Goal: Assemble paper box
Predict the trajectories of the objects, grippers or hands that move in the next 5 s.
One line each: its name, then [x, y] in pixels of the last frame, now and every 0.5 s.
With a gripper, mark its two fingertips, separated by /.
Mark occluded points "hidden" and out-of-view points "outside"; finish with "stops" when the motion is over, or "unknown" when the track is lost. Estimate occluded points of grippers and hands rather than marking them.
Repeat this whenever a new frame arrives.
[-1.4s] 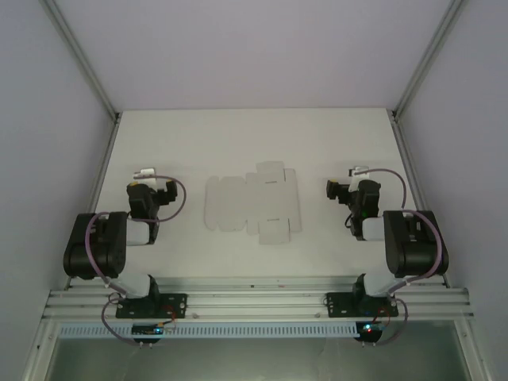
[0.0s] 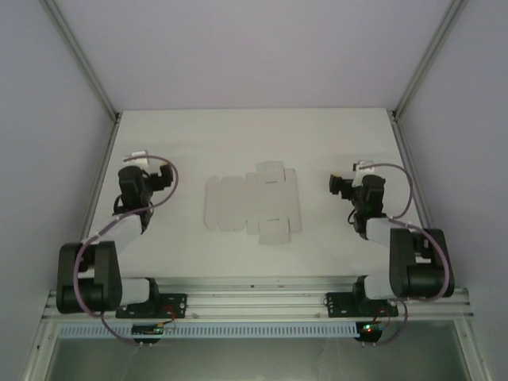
white paper box: [255, 203] [255, 203] [255, 203] [256, 197] [260, 182] [264, 168] [264, 162] [262, 159] [261, 163] [266, 198] [266, 215]
robot's left gripper: [134, 166]/[162, 161] [174, 181]/[197, 172] [194, 201]/[215, 193] [208, 200]/[225, 194] [226, 193]/[227, 193] [227, 174]/[227, 174] [221, 173]/[221, 174] [220, 172]/[220, 173] [196, 174]/[214, 176] [164, 193]/[191, 185] [167, 194]/[194, 187]
robot's right gripper: [338, 173]/[365, 174] [311, 166]/[333, 166] [282, 195]/[292, 195] [288, 201]/[295, 203] [289, 201]/[298, 203] [312, 177]/[328, 179] [311, 178]/[318, 173] [306, 178]/[307, 176] [303, 175]/[303, 175] [302, 196]/[303, 195] [290, 183]/[290, 182]

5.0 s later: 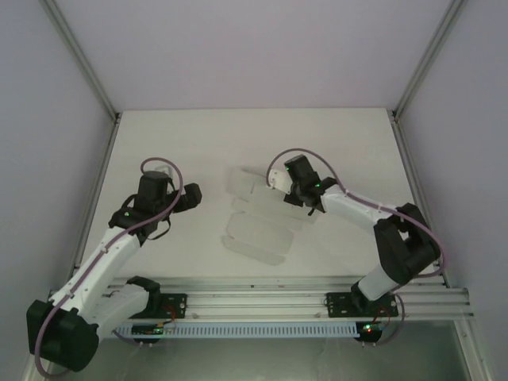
white paper box: [266, 215] [263, 211] [260, 208] [257, 204] [257, 205] [255, 203] [253, 199] [252, 199] [256, 202] stops
robot's left gripper: [167, 194]/[194, 187] [169, 193]/[196, 186] [184, 184]/[209, 177] [211, 182]/[234, 179] [217, 181]/[240, 179] [194, 176]/[220, 173] [183, 197]/[205, 189] [210, 182]/[229, 182] [215, 186]/[237, 189] [199, 186]/[224, 187] [154, 184]/[178, 174]
robot's right gripper: [290, 183]/[291, 182] [276, 170]/[276, 169] [274, 173]/[274, 172] [274, 174]/[274, 173] [278, 176]/[278, 176] [278, 174]/[278, 174] [280, 169]/[281, 169] [280, 172]/[281, 172] [281, 175]/[281, 175] [283, 176]/[283, 176] [279, 174]/[279, 174]

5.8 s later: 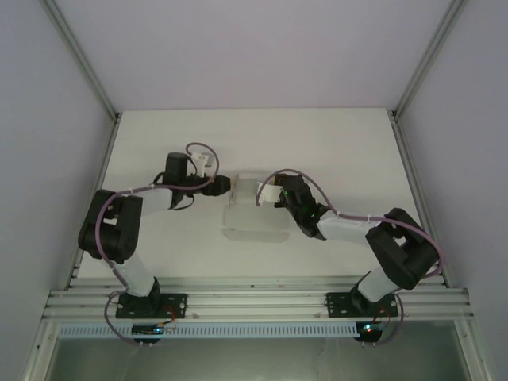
white paper box: [260, 206] [266, 214] [266, 214] [266, 215] [264, 214] [265, 215] [264, 217] [265, 219] stops
robot's left gripper: [218, 177]/[232, 179] [221, 194]/[235, 198] [230, 195]/[240, 200] [239, 192]/[246, 197] [241, 189]/[247, 192] [238, 193]/[247, 199] [241, 197]/[248, 202] [241, 192]/[247, 195] [239, 200]/[247, 206] [244, 197]/[251, 203] [246, 198]/[248, 200]
robot's right gripper: [276, 175]/[276, 174] [278, 182]/[278, 181] [278, 182]/[278, 182] [278, 184]/[278, 183] [279, 185]/[279, 184] [277, 186]/[277, 185] [277, 187]/[277, 187] [280, 187]/[280, 186] [278, 188]/[278, 188] stops

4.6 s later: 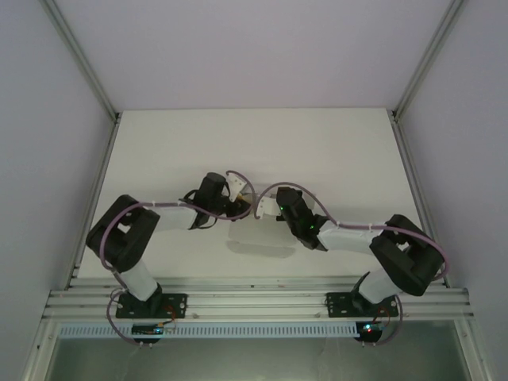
white paper box: [267, 220] [262, 221] [262, 221] [261, 219] [260, 218] [259, 217] [260, 220] [260, 223] [259, 223] [256, 223] [250, 217]
robot's left gripper: [244, 196]/[252, 202] [245, 198]/[246, 198] [233, 196]/[249, 205] [233, 200]/[245, 207] [240, 194]/[245, 196] [242, 188]/[244, 188] [242, 192]/[243, 193] [249, 195]/[250, 195] [243, 197]/[248, 200] [244, 194]/[244, 194] [228, 184]/[229, 184]
robot's right gripper: [280, 189]/[280, 188] [279, 191]/[279, 190] [278, 189]/[278, 189] [278, 189]/[278, 188] [278, 188]/[278, 188] [278, 188]/[278, 188] [269, 196]/[282, 176] [265, 183]/[280, 172] [259, 191]/[272, 181] [259, 192]/[273, 181] [276, 180]/[303, 167]

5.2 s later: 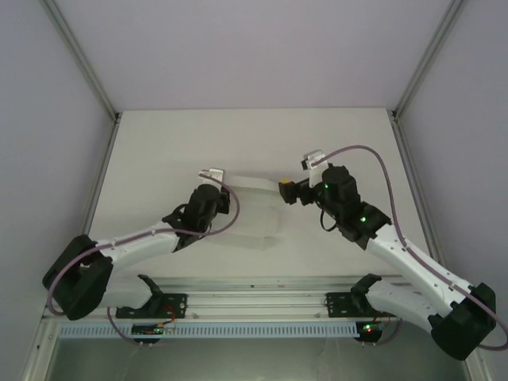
white paper box: [246, 211] [245, 211] [245, 208] [243, 210] [241, 216] [240, 220] [238, 223] [235, 224] [232, 222] [234, 220] [236, 216]
robot's left gripper: [222, 182]/[223, 182] [222, 189]/[223, 189] [219, 186]/[220, 186] [211, 187]/[212, 187] [213, 189]/[214, 189] [211, 190]/[212, 190] [210, 194]/[211, 194] stops
robot's right gripper: [284, 178]/[312, 166] [266, 184]/[291, 171] [270, 185]/[296, 173] [292, 204]/[319, 198] [265, 193]/[289, 182] [259, 193]/[284, 181] [314, 176]/[339, 173] [266, 203]/[280, 191] [253, 203]/[269, 191] [259, 209]/[270, 197] [251, 199]/[259, 190]

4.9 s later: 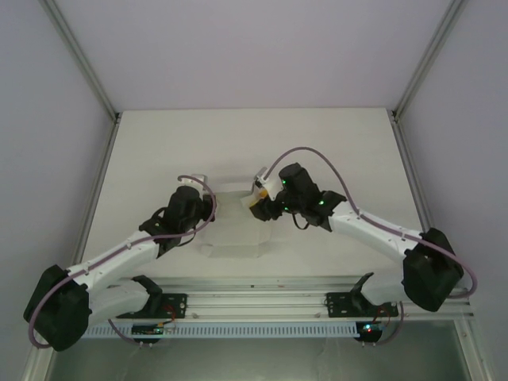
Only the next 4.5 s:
white paper box: [235, 218] [239, 208] [241, 205] [240, 200] [232, 199] [235, 202] [245, 202] [247, 203] [243, 196] [237, 187]
robot's left gripper: [212, 194]/[213, 194] [212, 190]/[213, 190] [215, 187]/[216, 186] [213, 184]/[214, 184] [221, 178]/[222, 179] [249, 180]/[249, 181] [260, 167]/[259, 188] [232, 122]/[257, 143] [155, 207]/[181, 194] [152, 200]/[177, 186]
robot's right gripper: [250, 204]/[260, 193] [258, 176]/[259, 175] [264, 173]/[266, 173] [245, 193]/[269, 177] [309, 181]/[337, 183] [322, 196]/[349, 203] [322, 200]/[347, 208] [299, 194]/[324, 193] [248, 185]/[264, 172] [259, 183]/[259, 182]

